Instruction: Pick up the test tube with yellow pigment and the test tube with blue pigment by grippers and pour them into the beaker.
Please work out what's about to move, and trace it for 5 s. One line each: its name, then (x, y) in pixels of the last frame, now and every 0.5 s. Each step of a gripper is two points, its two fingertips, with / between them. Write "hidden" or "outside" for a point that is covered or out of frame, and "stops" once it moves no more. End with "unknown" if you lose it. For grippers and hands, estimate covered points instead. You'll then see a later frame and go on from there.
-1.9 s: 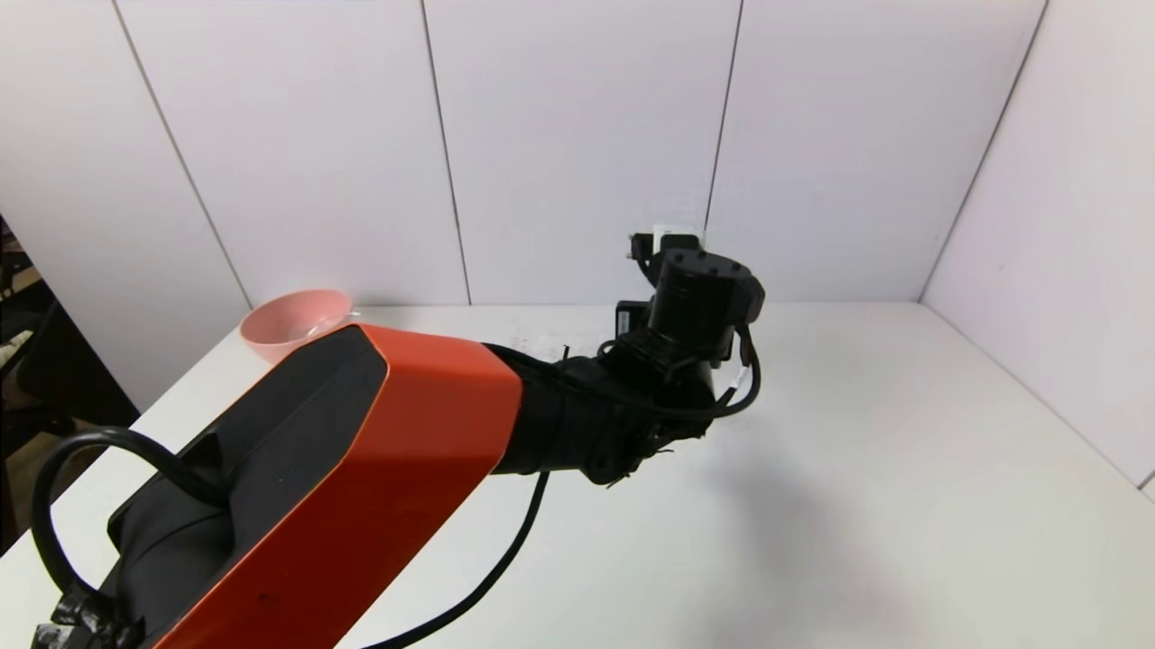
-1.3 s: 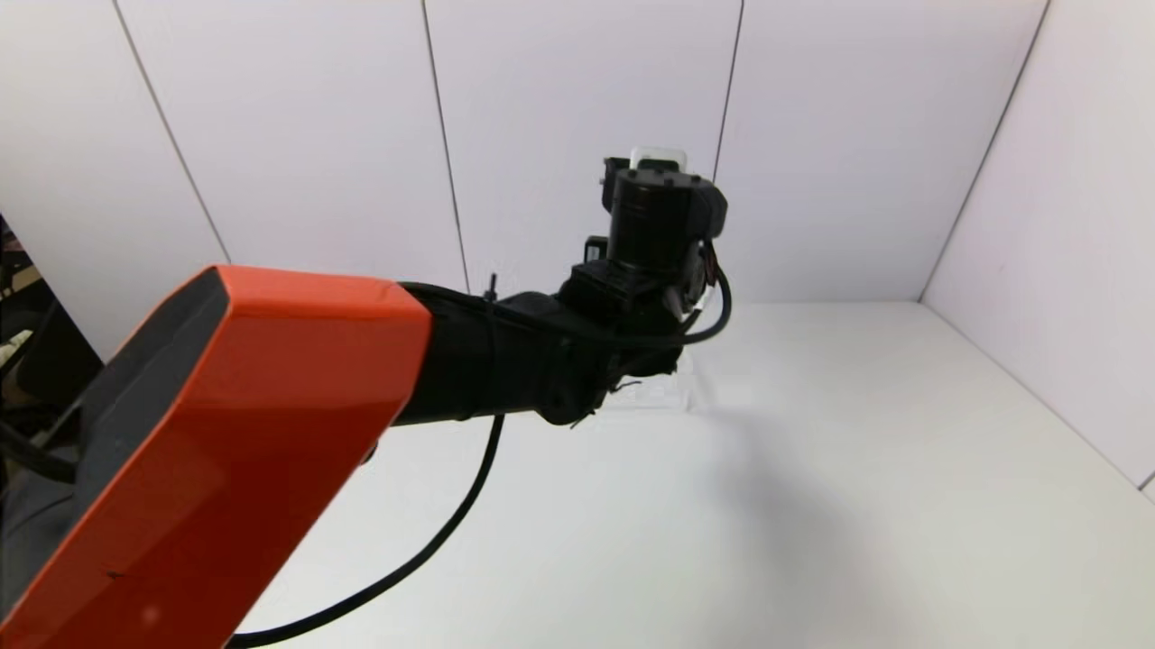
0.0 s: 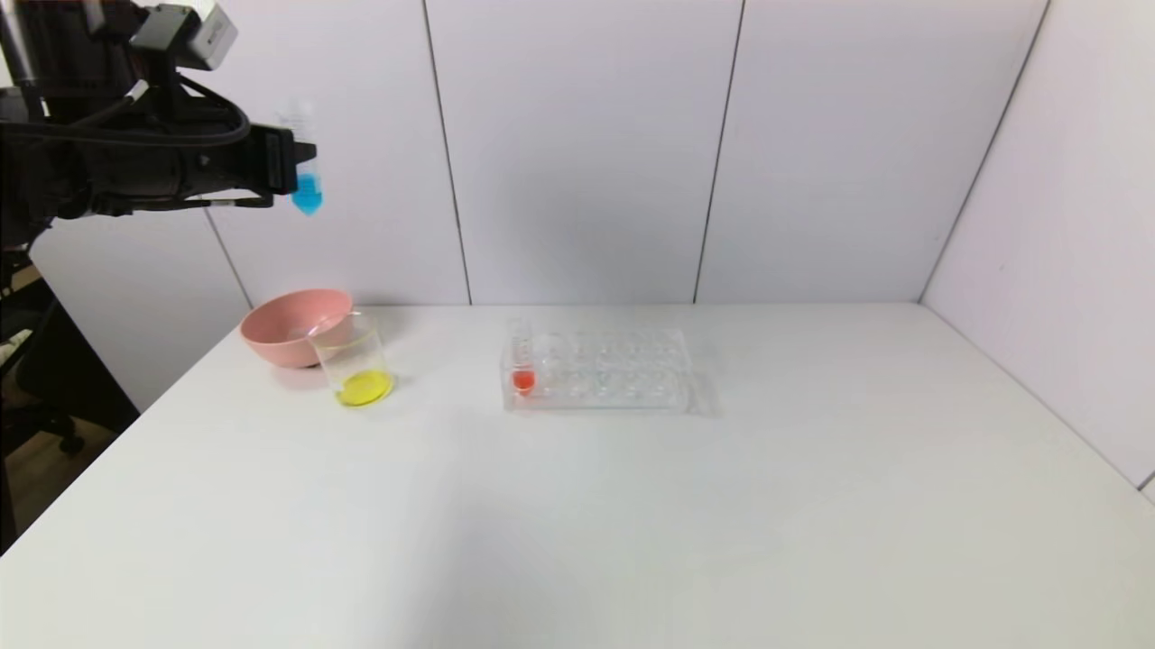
test tube with blue pigment: (301, 159) (241, 210) (233, 240) (241, 248) (242, 271) (244, 291) (261, 297) (281, 308) (286, 314) stops
robot's left gripper: (289, 145)/(308, 148) (222, 204)/(239, 207) (223, 230)/(238, 235) (233, 240)/(247, 249) (245, 260)/(255, 271) (241, 273)/(246, 287) (257, 282)/(260, 297) (282, 294)/(282, 309) (292, 300)/(291, 315) stops

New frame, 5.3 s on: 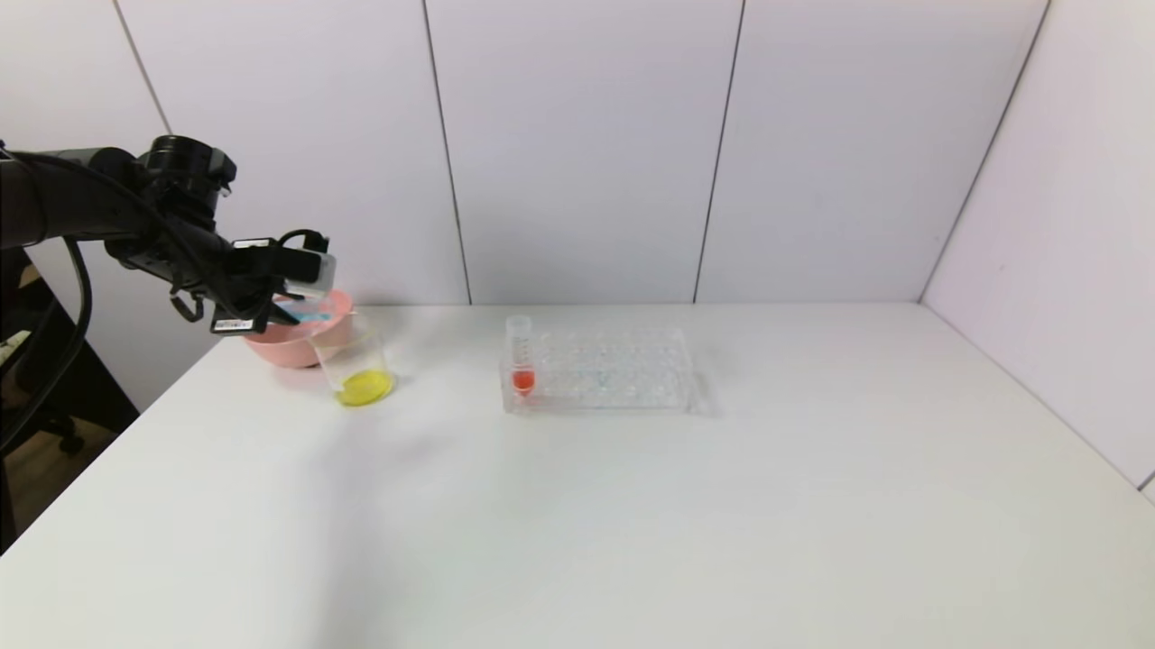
test tube with blue pigment: (294, 312) (291, 309) (291, 307) (292, 305) (292, 303) (292, 301) (293, 300) (299, 287) (317, 261) (310, 272) (306, 288)
robot's left gripper: (298, 301)/(295, 316) (293, 301)/(290, 316) (293, 296)/(289, 312) (292, 294)/(287, 309) (292, 290)/(287, 305) (290, 289)/(285, 304) (292, 289)/(286, 304) (300, 277)/(301, 292) (315, 245)/(326, 252) (299, 256)/(311, 255) (293, 274)/(305, 274)

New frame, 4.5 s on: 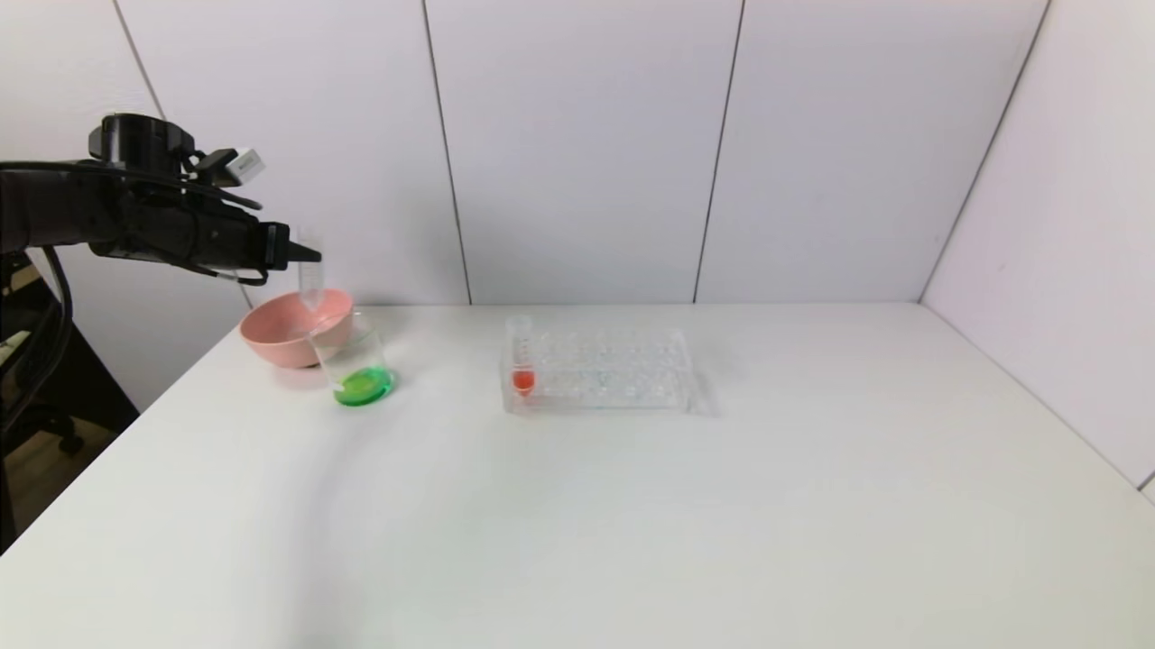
test tube with blue pigment: (310, 270) (307, 287) (303, 304) (300, 317) stops
robot's left gripper: (300, 254)/(312, 254) (293, 273)/(305, 273) (288, 278)/(311, 277) (266, 259)/(319, 260) (158, 63)/(237, 73) outside outside outside outside outside outside

